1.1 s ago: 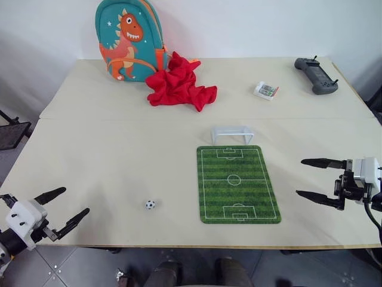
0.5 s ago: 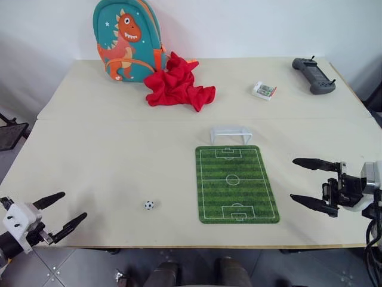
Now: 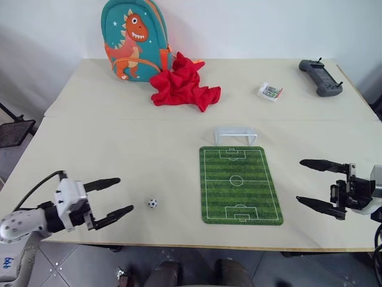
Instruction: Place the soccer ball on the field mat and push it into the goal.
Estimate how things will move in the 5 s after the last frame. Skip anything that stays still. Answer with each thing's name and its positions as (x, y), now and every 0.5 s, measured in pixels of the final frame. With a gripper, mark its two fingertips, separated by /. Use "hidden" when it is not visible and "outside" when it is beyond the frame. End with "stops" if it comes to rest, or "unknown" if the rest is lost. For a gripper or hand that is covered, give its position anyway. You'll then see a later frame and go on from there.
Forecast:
small soccer ball: (152, 203) (152, 203) (154, 201) (185, 190) (230, 192) (241, 209) (246, 211) stops
left gripper: (121, 179)/(134, 207) (148, 184)/(158, 210) (158, 191)/(164, 208) (191, 185)/(194, 196) (236, 187)/(238, 199) (246, 205)/(249, 216) (250, 205)/(255, 218) (251, 201)/(255, 220) (246, 207)/(249, 221) (238, 217)/(240, 224) (252, 222)/(253, 228)
right gripper: (299, 162)/(296, 197) (305, 170)/(302, 204) (306, 171)/(302, 205) (318, 173)/(313, 207) (332, 179)/(327, 214) (330, 186)/(325, 223) (329, 192)/(324, 228) (331, 195)/(325, 230) (330, 194)/(325, 229) (330, 190)/(325, 224) (335, 194)/(330, 227)

